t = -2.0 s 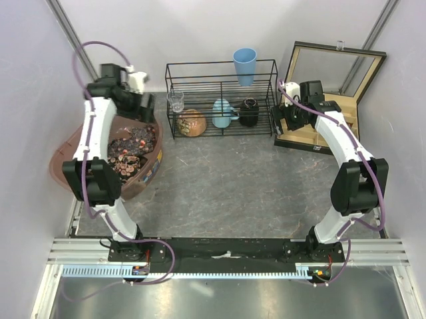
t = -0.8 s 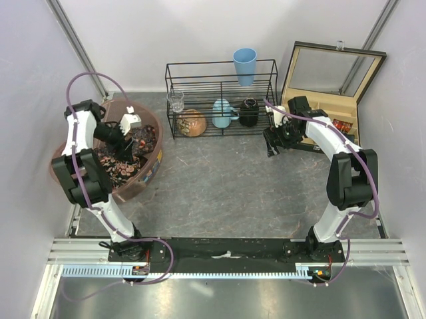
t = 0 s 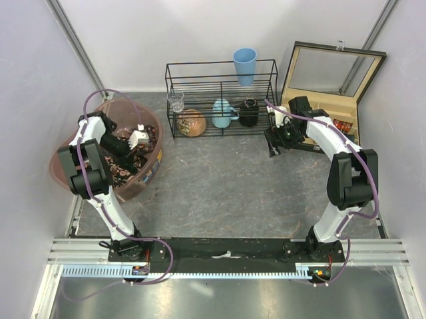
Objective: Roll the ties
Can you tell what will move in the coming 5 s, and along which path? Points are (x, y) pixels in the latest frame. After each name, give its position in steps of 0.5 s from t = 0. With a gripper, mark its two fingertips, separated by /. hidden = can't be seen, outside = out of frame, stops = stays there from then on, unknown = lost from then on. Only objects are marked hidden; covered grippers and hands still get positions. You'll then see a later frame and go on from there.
black floral tie: (118, 169) (104, 160) (109, 148) (148, 145) (183, 144) (188, 149) (186, 152) (177, 154) (198, 140) (213, 132) (251, 131)
robot's left gripper: (134, 171)/(134, 171) (122, 141)/(122, 141) (121, 114)/(121, 114) (165, 108)/(165, 108) (217, 133)/(217, 133) (220, 142)/(220, 142) (218, 145)/(218, 145) (219, 138)/(216, 149) (164, 126)/(169, 147) (178, 148)/(179, 167) (200, 155)/(200, 155)
robot's right gripper: (271, 155)/(286, 147) (273, 155)/(288, 147) (272, 151)/(288, 142) (271, 140)/(287, 130) (272, 145)/(289, 132) (229, 159)/(239, 140) (209, 160)/(215, 137) (207, 146)/(207, 146) (233, 129)/(233, 129) (247, 125)/(247, 125) (292, 118)/(292, 118)

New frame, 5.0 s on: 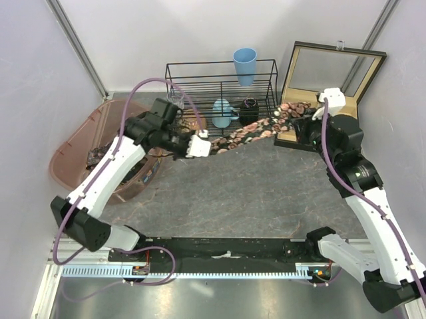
black floral tie: (253, 131) (258, 164) (246, 181) (247, 189) (252, 189) (253, 189) (257, 189) (267, 189) stops
robot's left gripper: (204, 156)/(204, 156) (223, 182)/(223, 182) (221, 188)/(220, 193) (201, 166)/(202, 178) (188, 162)/(191, 172) (187, 166)/(191, 176) (187, 168)/(190, 178) (188, 188)/(188, 201) (189, 189)/(189, 201) (189, 189)/(189, 200) (187, 208)/(185, 219)
robot's right gripper: (296, 119)/(296, 119) (310, 157)/(310, 157) (295, 179)/(295, 179) (299, 176)/(314, 181) (277, 177)/(289, 169) (281, 187)/(289, 180) (300, 176)/(300, 176) (339, 178)/(353, 170) (293, 182)/(300, 175) (308, 192)/(312, 188) (333, 188)/(339, 184)

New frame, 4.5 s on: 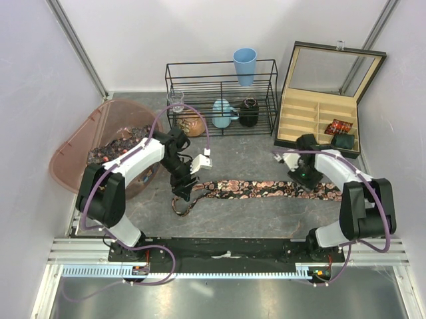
black floral tie: (267, 189) (268, 189) (270, 189) (283, 188) (283, 187) (283, 186) (283, 186) (285, 186) (287, 186) (289, 187) (291, 187)
robot's left gripper: (189, 189)/(189, 200) (187, 208)/(185, 220) (185, 214)/(185, 215) (182, 185)/(182, 185) (186, 172)/(188, 183) (199, 142)/(203, 162) (202, 160)/(204, 180) (200, 172)/(200, 191) (199, 179)/(198, 192) (201, 182)/(200, 191) (200, 182)/(199, 195)
robot's right gripper: (308, 192)/(312, 188) (333, 188)/(339, 184) (329, 192)/(334, 188) (333, 193)/(338, 189) (335, 191)/(340, 188) (334, 175)/(344, 170) (291, 177)/(297, 161) (281, 192)/(282, 176) (283, 191)/(283, 181) (290, 192)/(290, 183) (291, 192)/(291, 184)

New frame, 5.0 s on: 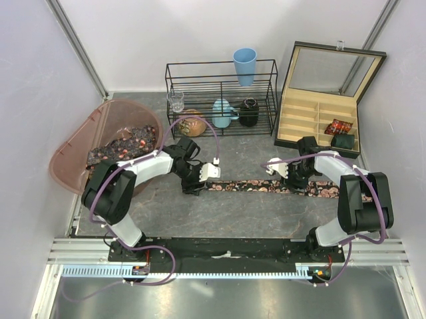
black floral tie: (291, 187) (291, 187) (291, 187) (292, 188) (293, 189) (295, 189) (298, 190) (298, 190) (299, 190) (303, 190) (305, 190)
robot's left gripper: (200, 183)/(199, 194) (201, 175)/(201, 180) (193, 185)/(193, 188) (193, 185)/(193, 189) (203, 153)/(205, 172) (200, 157)/(202, 178) (191, 175)/(190, 193) (188, 176)/(187, 189) (189, 180)/(188, 188) (205, 176)/(204, 184) (213, 179)/(212, 186)
robot's right gripper: (291, 192)/(291, 184) (291, 192)/(292, 184) (292, 192)/(292, 185) (293, 193)/(293, 186) (289, 168)/(295, 148) (252, 150)/(262, 138) (223, 180)/(227, 179) (216, 186)/(216, 186) (217, 187)/(217, 187) (217, 186)/(217, 186) (219, 184)/(220, 184)

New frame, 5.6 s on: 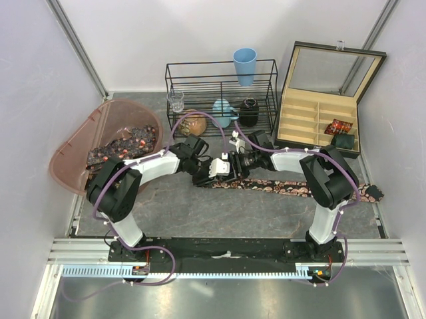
robot's left gripper: (213, 180)/(212, 186) (216, 177)/(216, 184) (206, 173)/(206, 185) (211, 176)/(211, 182) (223, 179)/(222, 184) (221, 179)/(221, 183) (221, 179)/(221, 183) (221, 177)/(220, 185) (220, 175)/(221, 190) (224, 180)/(226, 195) (228, 186)/(229, 195)
robot's right gripper: (220, 181)/(225, 181) (218, 178)/(220, 178) (223, 181)/(223, 181) (224, 181)/(224, 181) (224, 181)/(224, 181) (228, 177)/(231, 177) (224, 177)/(227, 178) (227, 181)/(227, 181) (236, 186)/(236, 186) (240, 189)/(240, 189) (240, 189)/(240, 189)

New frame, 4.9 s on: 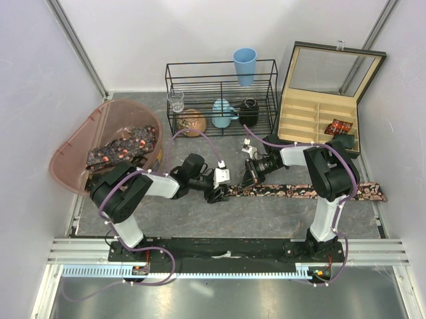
robot's left gripper: (228, 187)/(229, 199) (228, 182)/(230, 195) (232, 184)/(233, 191) (242, 184)/(242, 190) stops
robot's right gripper: (240, 189)/(240, 189) (240, 190)/(240, 190) (240, 190)/(240, 190) (240, 189)/(240, 189) (241, 189)/(241, 189) (242, 187)/(242, 187) (243, 183)/(248, 184) stops

